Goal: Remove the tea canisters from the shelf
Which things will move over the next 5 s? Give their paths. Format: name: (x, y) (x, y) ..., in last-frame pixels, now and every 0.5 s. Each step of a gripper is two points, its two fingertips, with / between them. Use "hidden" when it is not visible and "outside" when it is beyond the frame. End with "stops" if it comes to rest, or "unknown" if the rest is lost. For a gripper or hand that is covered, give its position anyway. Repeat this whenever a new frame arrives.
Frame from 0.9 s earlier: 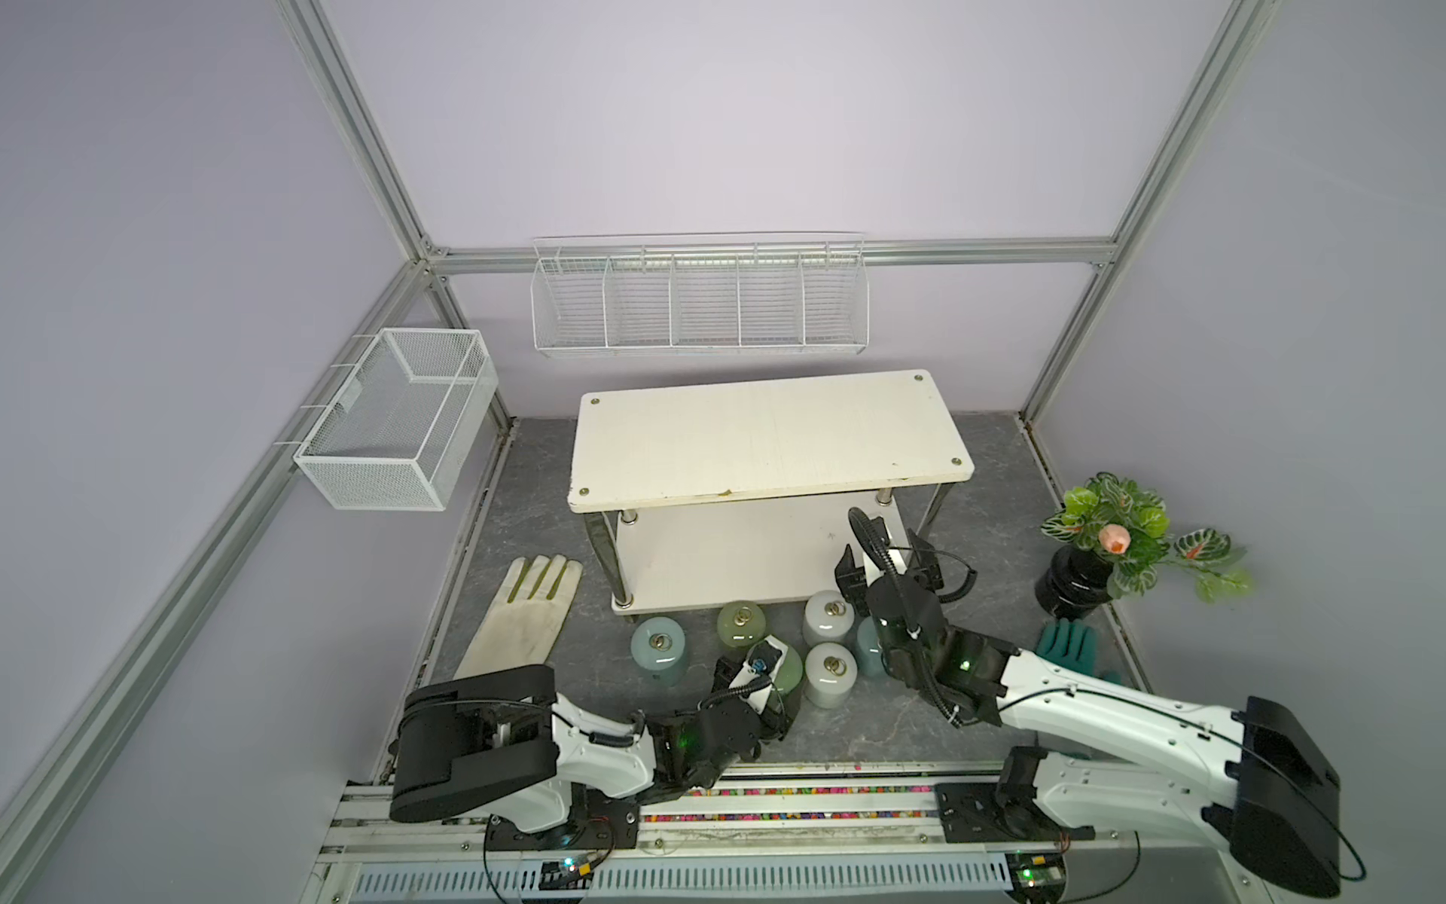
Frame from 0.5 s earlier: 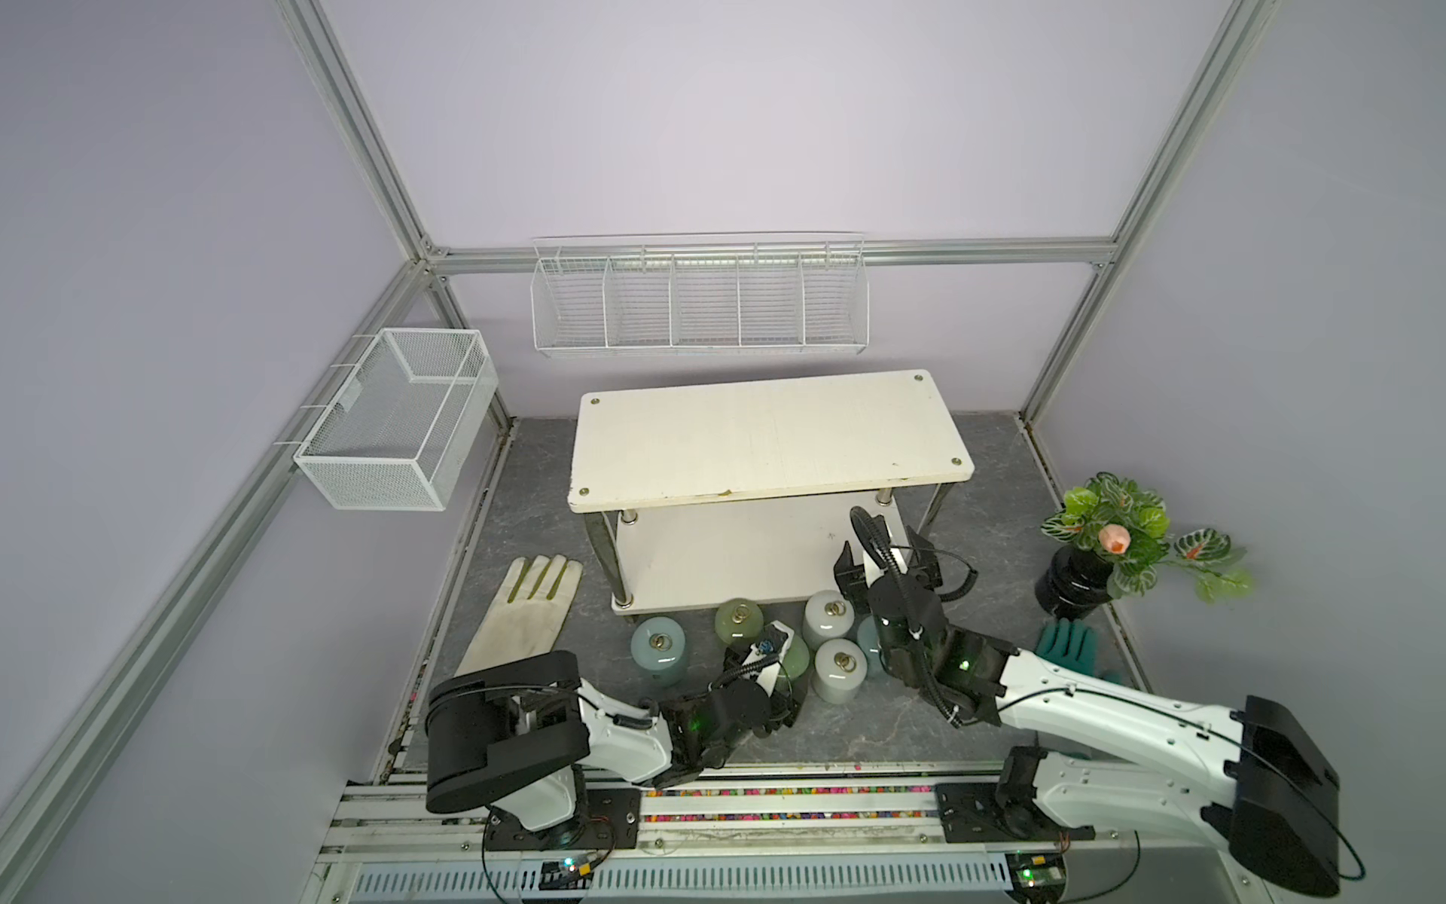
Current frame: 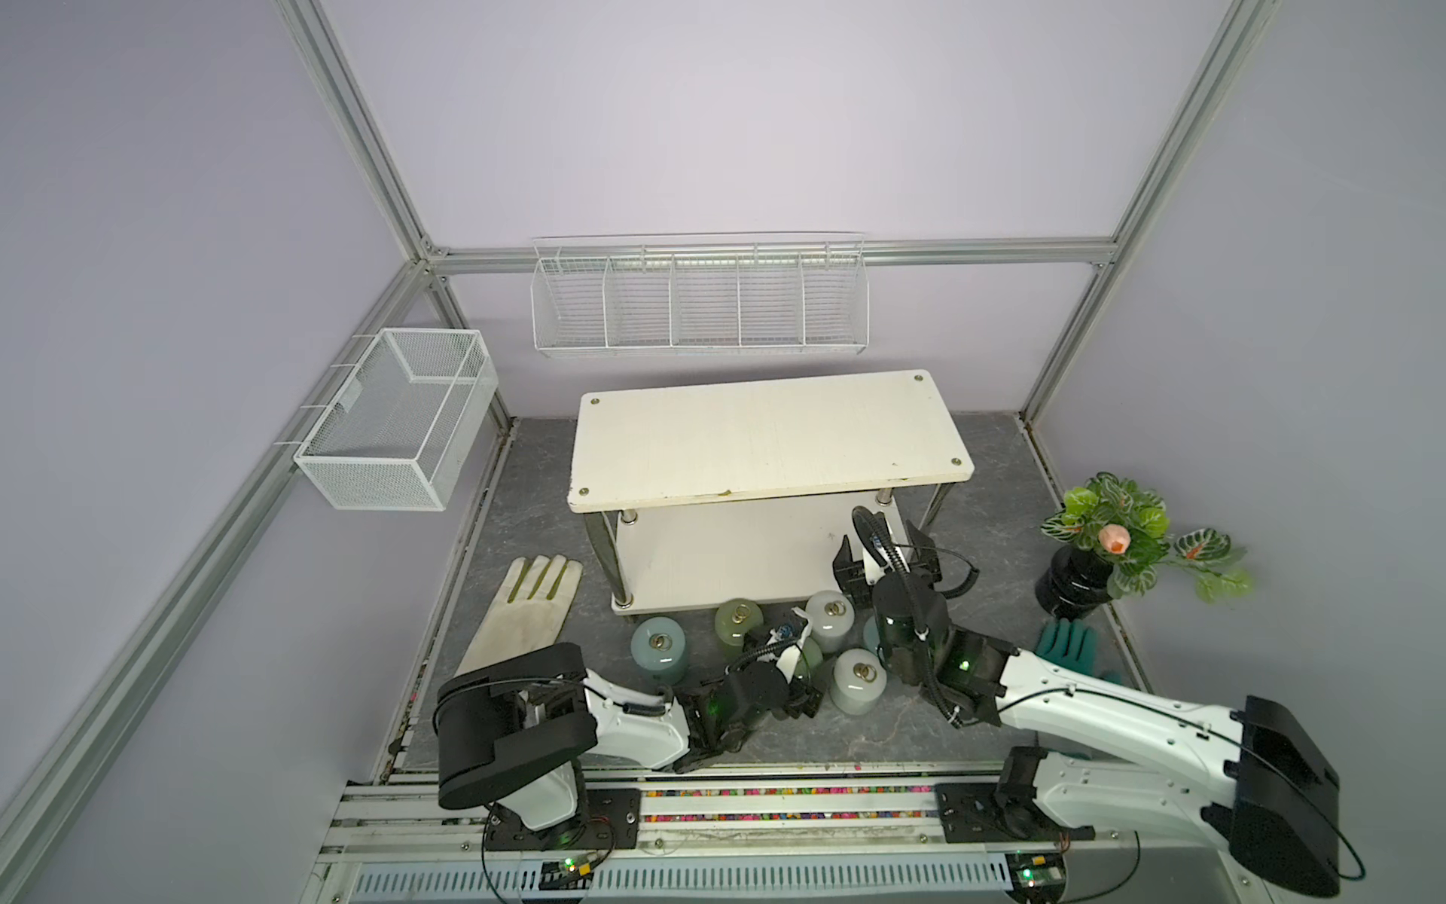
robot's left gripper: (786, 629)/(834, 661) (789, 623)/(842, 660) (790, 609)/(847, 648) (703, 600)/(771, 618) (572, 622)/(643, 596) (480, 630)/(541, 578) (465, 614)/(516, 561) (491, 568)/(545, 530) (513, 564)/(569, 538) (517, 559)/(572, 535) (531, 553)/(587, 535)
robot's right gripper: (847, 538)/(905, 524) (848, 538)/(907, 523) (865, 550)/(924, 533) (924, 563)/(990, 556) (955, 562)/(1020, 563) (979, 554)/(1042, 564) (977, 540)/(1035, 553) (963, 526)/(1017, 533) (960, 546)/(1010, 553) (947, 543)/(997, 547) (951, 538)/(1002, 542)

